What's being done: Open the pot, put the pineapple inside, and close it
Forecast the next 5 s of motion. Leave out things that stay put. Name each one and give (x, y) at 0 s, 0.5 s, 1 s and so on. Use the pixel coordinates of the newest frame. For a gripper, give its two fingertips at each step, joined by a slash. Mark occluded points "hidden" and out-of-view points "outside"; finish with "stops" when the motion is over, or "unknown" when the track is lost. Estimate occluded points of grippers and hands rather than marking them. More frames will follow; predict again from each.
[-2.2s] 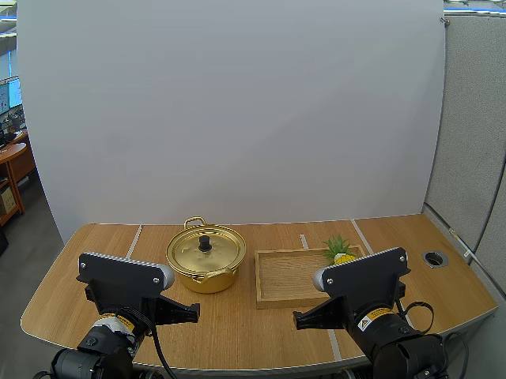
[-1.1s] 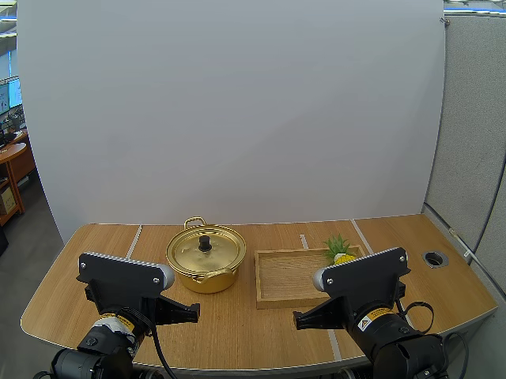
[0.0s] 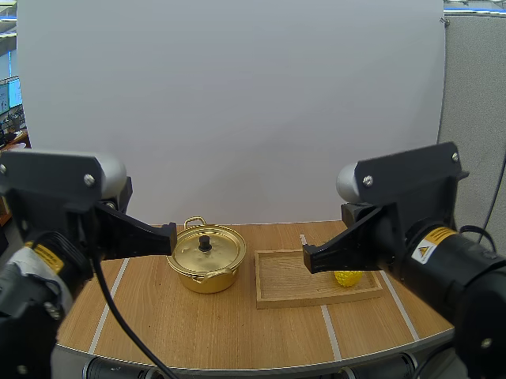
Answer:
robot's left gripper: (125, 184)/(125, 184) (119, 202)/(119, 202) (129, 211)/(129, 211) (157, 205)/(157, 205) (159, 213)/(170, 214) (144, 208)/(187, 218) (149, 220)/(189, 234) (169, 228)/(197, 250) (192, 208)/(216, 230) (200, 218)/(221, 235) (202, 230)/(223, 246)
robot's right gripper: (345, 212)/(345, 212) (349, 236)/(349, 236) (377, 237)/(377, 237) (365, 245)/(365, 245) (366, 245)/(366, 245) (347, 248)/(392, 242) (350, 248)/(399, 241) stops

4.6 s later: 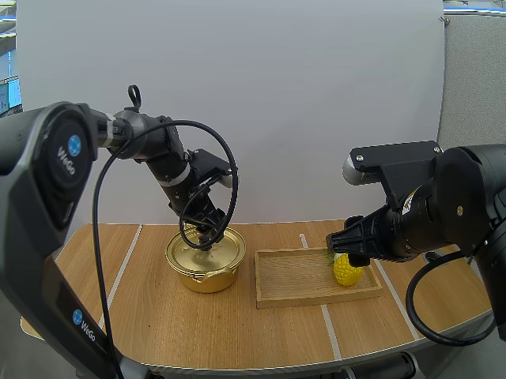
gold pot lid with black knob: (206, 249) (206, 249) (206, 249) (206, 249) (206, 248) (206, 248) (199, 184) (190, 105) (164, 40) (147, 1) (144, 0)
robot's left gripper: (201, 221)/(222, 239) (202, 231)/(223, 247) (203, 231)/(222, 246) (202, 231)/(223, 247) (201, 236)/(222, 251) (207, 240)/(216, 246) (203, 203)/(211, 210) (181, 68)/(194, 77) outside outside outside
robot's right gripper: (350, 248)/(399, 241) (350, 248)/(399, 241) (350, 248)/(399, 241) (350, 248)/(399, 241) (350, 248)/(399, 241) (350, 248)/(399, 241) (350, 248)/(399, 241) (350, 248)/(399, 241) (350, 248)/(399, 241) (346, 253)/(393, 246) (329, 228)/(370, 221)

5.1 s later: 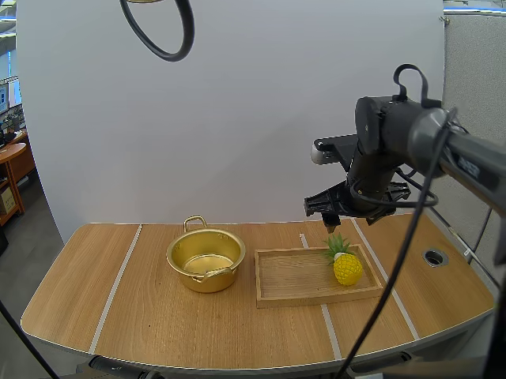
yellow toy pineapple: (345, 264) (345, 264) (345, 264) (345, 264) (345, 264) (345, 264) (345, 264) (345, 264) (343, 259) (336, 236) (306, 217)
robot's right gripper: (330, 227)/(370, 221) (337, 235)/(374, 229) (334, 246)/(369, 240) (334, 247)/(368, 241) (336, 246)/(371, 242) (333, 258)/(365, 254) (331, 264)/(363, 259) (331, 275)/(361, 271) (330, 278)/(361, 273) (329, 261)/(356, 257) (277, 229)/(306, 220)

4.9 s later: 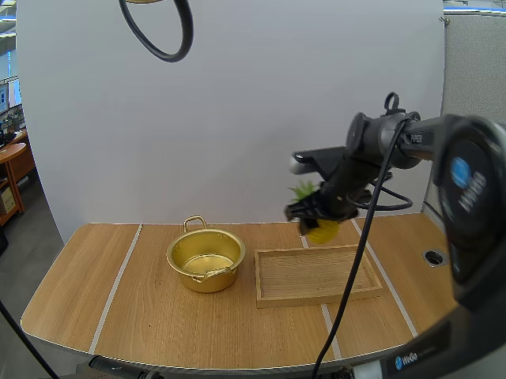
yellow toy pineapple: (317, 216) (261, 220) (219, 225) (210, 237) (213, 249) (213, 253) (212, 259) stops
robot's right gripper: (293, 229)/(322, 223) (231, 241)/(259, 228) (201, 238)/(227, 225) (197, 256)/(221, 243) (200, 267)/(223, 254) (200, 272)/(222, 259) (197, 267)/(223, 253) (192, 243)/(220, 229) (200, 203)/(234, 189) (258, 205)/(298, 189) (299, 233)/(346, 215)

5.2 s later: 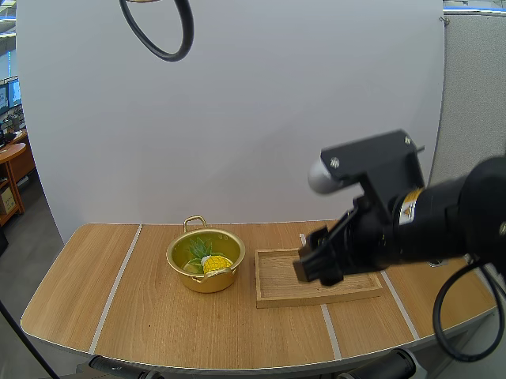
gold pot lid with black knob: (144, 0) (144, 0) (159, 30) (175, 61) (190, 137) (194, 220) (200, 234) (205, 244) (206, 247) stops
robot's left gripper: outside outside outside (168, 44)/(181, 53) (190, 131)/(199, 139) (196, 209)/(203, 216) (202, 224)/(209, 231) (206, 236)/(213, 242) (208, 239)/(215, 245) (204, 239)/(222, 252) (200, 234)/(218, 249)
robot's right gripper: (302, 259)/(348, 239) (300, 276)/(346, 256) (300, 286)/(345, 267) stops

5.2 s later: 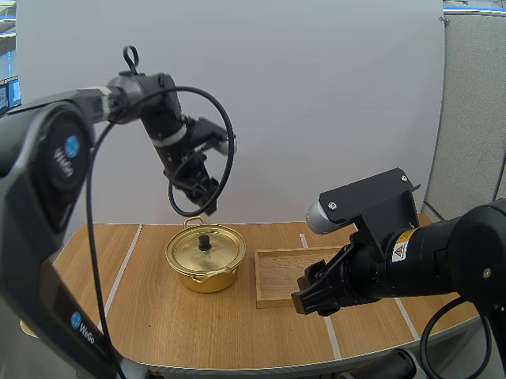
robot's left gripper: (196, 195)/(215, 213) (180, 137)/(204, 162) (148, 84)/(186, 115) (139, 134)/(182, 165) (139, 191)/(183, 223) (144, 228)/(186, 260) (144, 229)/(186, 260) (163, 243)/(165, 244) (154, 243)/(154, 243) (149, 214)/(149, 214) (135, 182)/(135, 182)
robot's right gripper: (302, 286)/(347, 266) (302, 286)/(347, 266) (302, 286)/(347, 266) (302, 286)/(347, 266) (302, 286)/(347, 266) (302, 286)/(347, 266) (305, 284)/(351, 266) (330, 275)/(334, 273) (337, 272)/(337, 272) (346, 250)/(346, 250) (342, 201)/(342, 201)

